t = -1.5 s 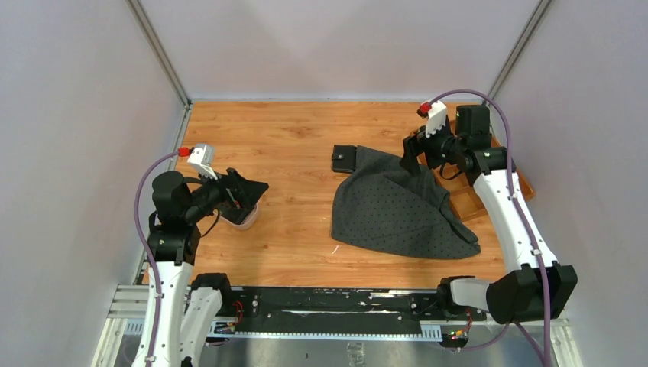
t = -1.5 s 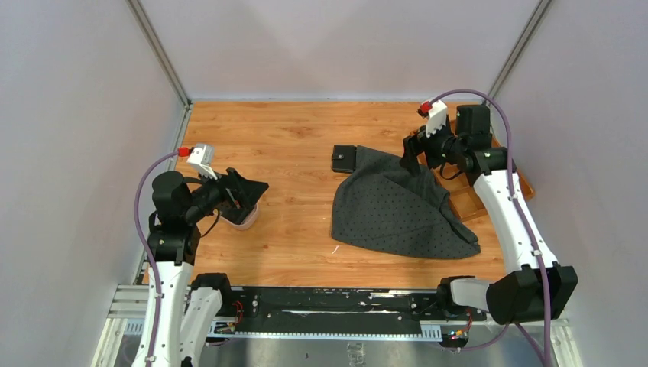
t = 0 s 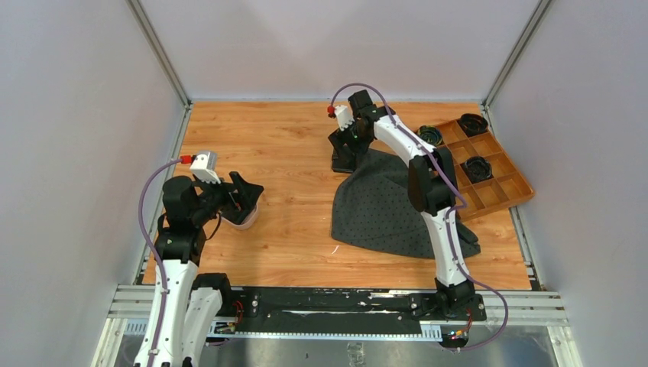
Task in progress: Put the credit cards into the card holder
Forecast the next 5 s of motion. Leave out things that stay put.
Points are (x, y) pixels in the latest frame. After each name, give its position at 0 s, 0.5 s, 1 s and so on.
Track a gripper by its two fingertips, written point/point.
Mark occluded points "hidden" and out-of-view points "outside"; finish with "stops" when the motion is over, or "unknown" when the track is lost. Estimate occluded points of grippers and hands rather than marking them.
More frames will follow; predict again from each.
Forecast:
black card holder: (344, 158) (336, 165) (328, 172) (317, 212) (320, 231) stops
robot's left gripper: (238, 185)/(262, 186) (237, 185)/(262, 186) (240, 187)/(264, 188) (244, 186)/(267, 188) (251, 189)/(271, 190) (274, 200)/(292, 203) (297, 215)/(321, 224) (315, 222)/(329, 227) (317, 230)/(328, 234) (322, 231)/(323, 232) (316, 234)/(317, 234)
robot's right gripper: (341, 163)/(356, 151) (341, 163)/(354, 158) (333, 175)/(337, 172) (324, 211)/(326, 208) (332, 230)/(332, 219) (338, 219)/(336, 202) (348, 204)/(352, 184) (346, 206)/(350, 198) (340, 217)/(343, 211) (334, 229)/(335, 227) (332, 229)/(334, 227)

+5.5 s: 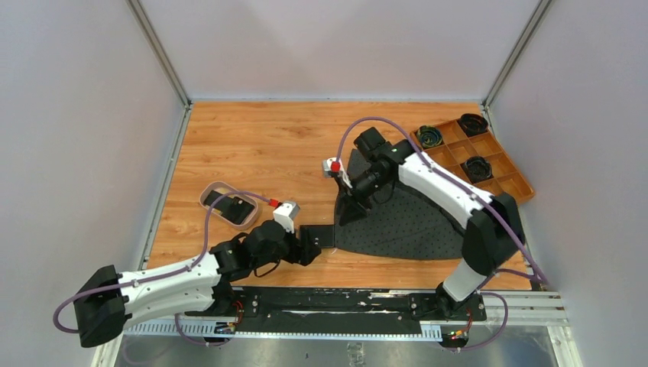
robot's left gripper: (303, 243)/(321, 249) (296, 238)/(317, 243) (295, 236)/(314, 236) (296, 238)/(313, 236) (295, 238)/(311, 234) (297, 237)/(312, 232) (301, 242)/(312, 235) (297, 246)/(310, 240) (290, 244)/(305, 239) (298, 241)/(305, 239) (303, 233)/(303, 233)

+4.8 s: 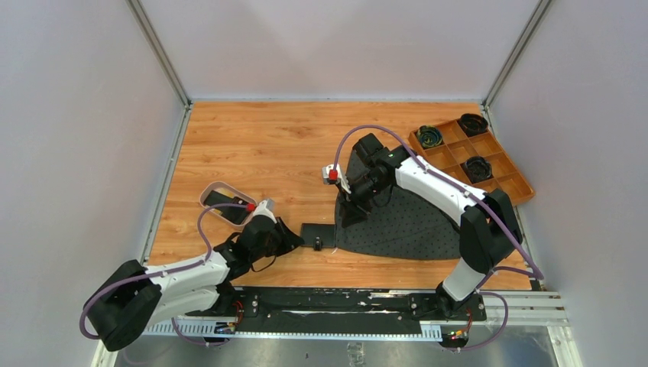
black card holder: (318, 236) (313, 234) (309, 231) (307, 230) (307, 229) (310, 230) (312, 230) (318, 221) (324, 216) (336, 213) (341, 213)
robot's left gripper: (301, 239)/(302, 238) (301, 229)/(301, 229) (296, 221)/(296, 221) (296, 220)/(296, 220) (296, 220)/(296, 220) (295, 226)/(298, 216) (293, 229)/(302, 223) (288, 226)/(303, 226) (287, 218)/(305, 228) (293, 210)/(308, 235) (316, 221)/(328, 250)
robot's right gripper: (342, 227)/(340, 217) (341, 239)/(334, 221) (323, 238)/(319, 219) (321, 224)/(320, 220) (320, 224)/(320, 223) (321, 220)/(321, 220) (324, 215)/(324, 215) (335, 207)/(335, 207) (344, 196)/(344, 196) (361, 187)/(361, 187) (363, 187)/(363, 187)

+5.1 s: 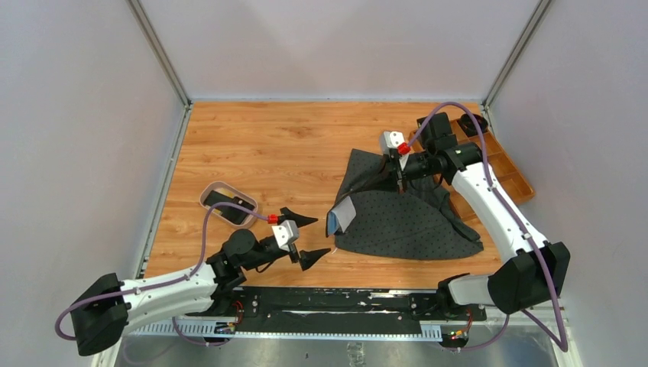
black card holder: (342, 213) (337, 213) (326, 214) (315, 217) (313, 221) (310, 225) (311, 226) (311, 227) stops
robot's left gripper: (318, 219)/(331, 248) (328, 221)/(330, 225) (320, 225)/(320, 225) (305, 227)/(305, 227) (300, 230)/(300, 230) (299, 230)/(299, 230) (300, 232)/(300, 232) stops
robot's right gripper: (362, 187)/(362, 187) (362, 188)/(362, 187) (353, 187)/(353, 186) (334, 211)/(337, 206) (339, 203)/(340, 192) (327, 227)/(324, 214) (326, 231)/(323, 214) (321, 237)/(320, 216) (313, 237)/(317, 218) (309, 238)/(315, 220) (311, 231)/(314, 223)

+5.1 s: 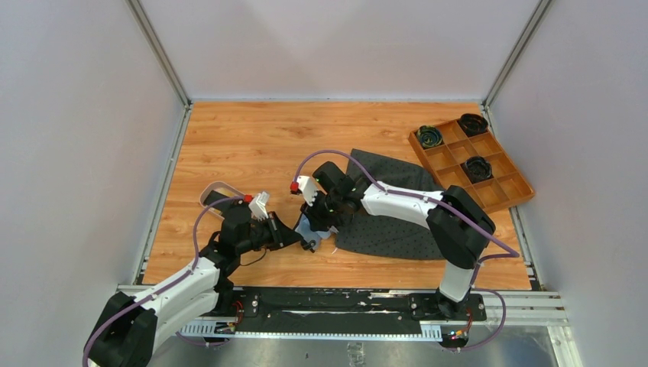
robot's right gripper: (312, 229)/(314, 223) (313, 227)/(315, 223) (308, 238)/(311, 222) (304, 244)/(309, 224) (305, 240)/(310, 224) (306, 237)/(311, 223) (306, 238)/(310, 224) (306, 239)/(309, 226) stops

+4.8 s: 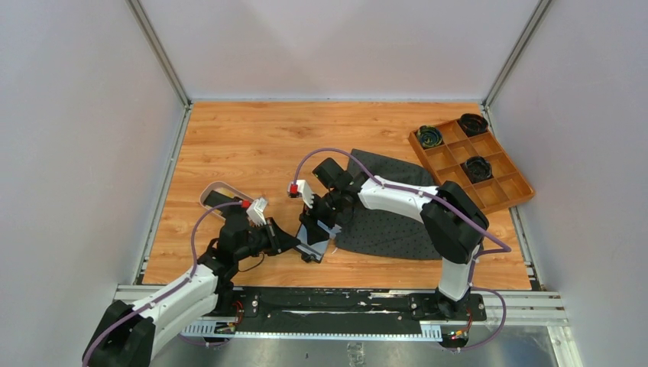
robot's left gripper: (299, 240)/(299, 240) (299, 241)/(299, 241) (299, 241)/(299, 241) (299, 242)/(299, 242) (299, 242)/(299, 242) (299, 243)/(299, 243) (300, 243)/(300, 243) (299, 243)/(300, 243) (300, 244)/(301, 244) (290, 222)/(300, 221) (313, 232)/(317, 231)
robot's right gripper: (308, 244)/(311, 227) (307, 245)/(312, 227) (306, 244)/(312, 228) (305, 245)/(311, 226) (306, 242)/(311, 228) (310, 234)/(313, 226) (318, 225)/(322, 211) (323, 221)/(327, 208) (324, 219)/(327, 214) stops

